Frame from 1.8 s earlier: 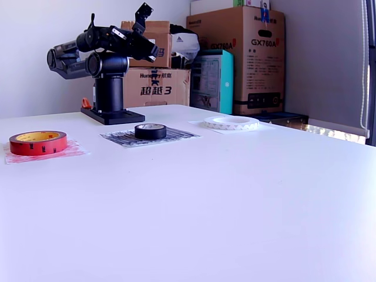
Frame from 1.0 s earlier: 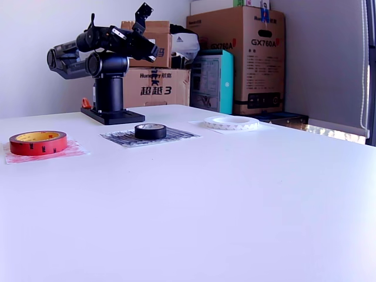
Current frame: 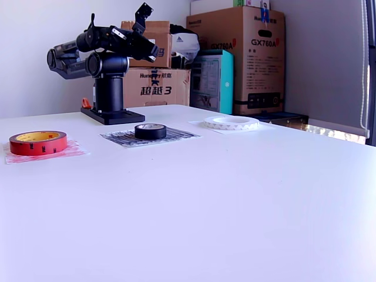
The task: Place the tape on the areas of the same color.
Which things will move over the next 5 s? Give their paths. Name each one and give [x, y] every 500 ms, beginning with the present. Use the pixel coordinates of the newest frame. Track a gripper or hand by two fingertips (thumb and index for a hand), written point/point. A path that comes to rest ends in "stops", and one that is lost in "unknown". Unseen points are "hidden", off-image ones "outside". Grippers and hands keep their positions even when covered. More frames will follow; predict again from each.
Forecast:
red tape roll: [38, 143] [38, 143] [38, 143] [38, 143] [38, 143] [38, 143] [38, 143] [38, 143] [38, 143] [42, 133] [62, 83]
black tape roll: [150, 132] [150, 132] [150, 132] [150, 132] [150, 132] [150, 132] [150, 132] [150, 132] [150, 132] [142, 131] [103, 129]
hand on the left: outside outside outside outside outside outside outside outside outside [5, 103]/[15, 108] [28, 92]/[43, 86]
hand on the right: outside outside outside outside outside outside outside outside outside [65, 94]/[69, 99] [79, 129]/[94, 123]

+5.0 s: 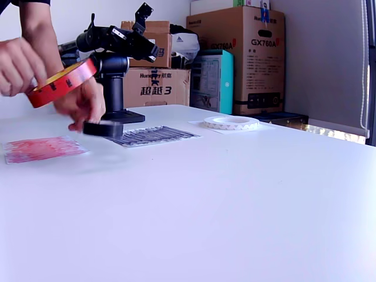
red tape roll: [62, 83] [213, 135] [206, 139] [222, 143] stops
black tape roll: [103, 129] [110, 153] [114, 157] stops
white tape roll: [231, 123] [231, 123] [126, 116] [122, 141] stops
black robot gripper: [152, 62]/[157, 56] [152, 62]/[157, 56] [152, 62]/[157, 56] [152, 62]/[157, 56] [152, 62]/[157, 56] [152, 62]/[157, 56] [152, 62]/[157, 56] [152, 58]/[157, 53] [157, 35]/[161, 31] [162, 9]/[166, 5] outside
hand on the left: [28, 92]/[43, 86] [158, 107]/[177, 110] outside outside outside outside outside outside outside outside outside
hand on the right: [79, 129]/[94, 123] [201, 123]/[222, 121] [89, 119]/[107, 115] outside outside outside outside outside outside outside outside

